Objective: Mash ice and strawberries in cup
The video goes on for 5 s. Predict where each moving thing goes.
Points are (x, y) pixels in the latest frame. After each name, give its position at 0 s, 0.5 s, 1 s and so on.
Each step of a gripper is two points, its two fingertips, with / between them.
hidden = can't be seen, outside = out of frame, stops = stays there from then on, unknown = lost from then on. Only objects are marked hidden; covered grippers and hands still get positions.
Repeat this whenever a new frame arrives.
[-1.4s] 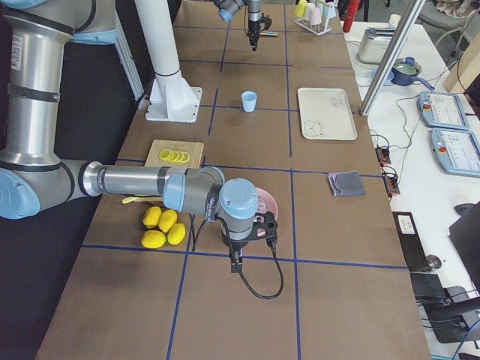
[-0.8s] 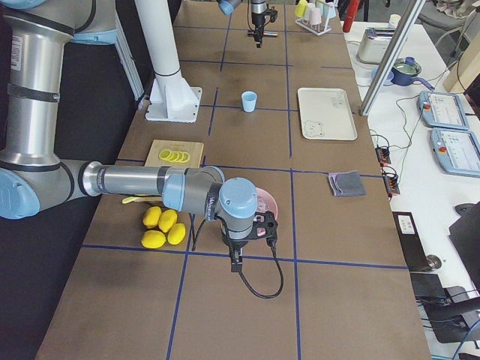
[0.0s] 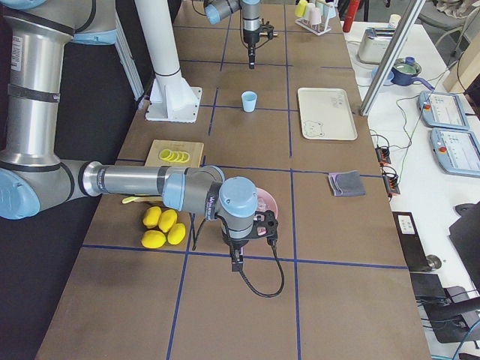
robot's left gripper: (250, 68)/(250, 70) (246, 83)/(247, 87) (248, 89)/(248, 93) (248, 85)/(248, 94) (254, 73)/(252, 82) (275, 42)/(271, 50) (282, 14)/(277, 21) (272, 10)/(268, 17) (270, 16)/(268, 22) (269, 28)/(267, 34) (266, 33)/(265, 39)
robot's right gripper: (234, 237)/(236, 265) (235, 237)/(237, 265) (235, 237)/(237, 266) (235, 237)/(237, 266) (235, 237)/(237, 266) (235, 237)/(237, 266) (236, 238)/(239, 266) (250, 241)/(253, 269) stops

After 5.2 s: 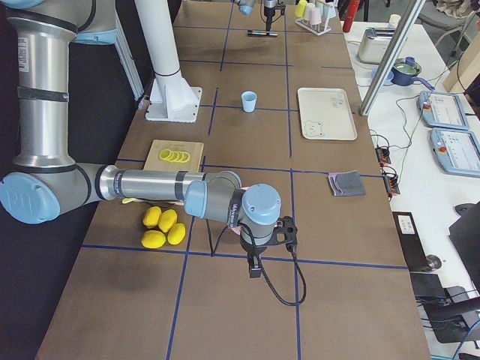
steel muddler with black tip: (263, 34) (263, 34) (263, 34) (270, 32) (279, 30) (282, 33) (284, 36) (274, 46) (261, 56) (253, 65) (252, 73)
robot's left gripper: (266, 33)/(264, 39) (266, 34)/(264, 40) (265, 37)/(265, 39) (269, 37)/(268, 39) (284, 33)/(282, 34) (293, 30)/(290, 31) (290, 36)/(285, 37) (277, 47)/(271, 47) (261, 51)/(256, 51) (254, 62)/(249, 63) (254, 68)/(249, 69)

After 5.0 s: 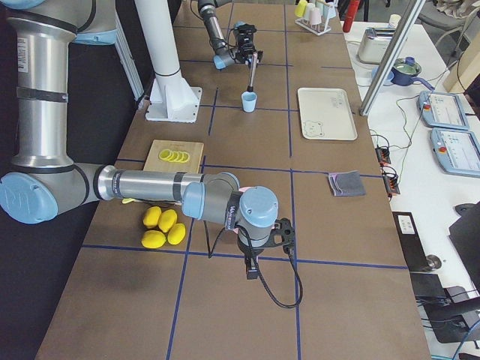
steel muddler with black tip: (252, 74) (251, 77) (250, 81) (248, 84) (253, 76) (259, 67) (257, 60) (258, 50) (261, 37) (264, 31) (268, 26)
robot's left gripper: (254, 69)/(249, 69) (252, 75)/(247, 75) (249, 81)/(244, 82) (248, 81)/(243, 82) (260, 72)/(254, 73) (262, 63)/(257, 65) (260, 56)/(255, 57) (258, 53)/(253, 56) (266, 40)/(263, 43) (278, 24)/(277, 27) (275, 26)/(275, 29)

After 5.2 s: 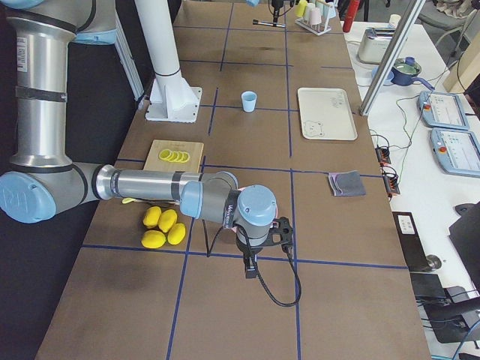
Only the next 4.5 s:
steel muddler with black tip: (269, 24) (267, 27) (265, 30) (264, 32) stops
robot's left gripper: (272, 28)/(272, 30) (268, 31)/(268, 34) (266, 33)/(266, 35) (267, 34)/(267, 36) (267, 35)/(266, 39) (267, 31)/(265, 37) (271, 10)/(268, 16) outside/(268, 1) stops

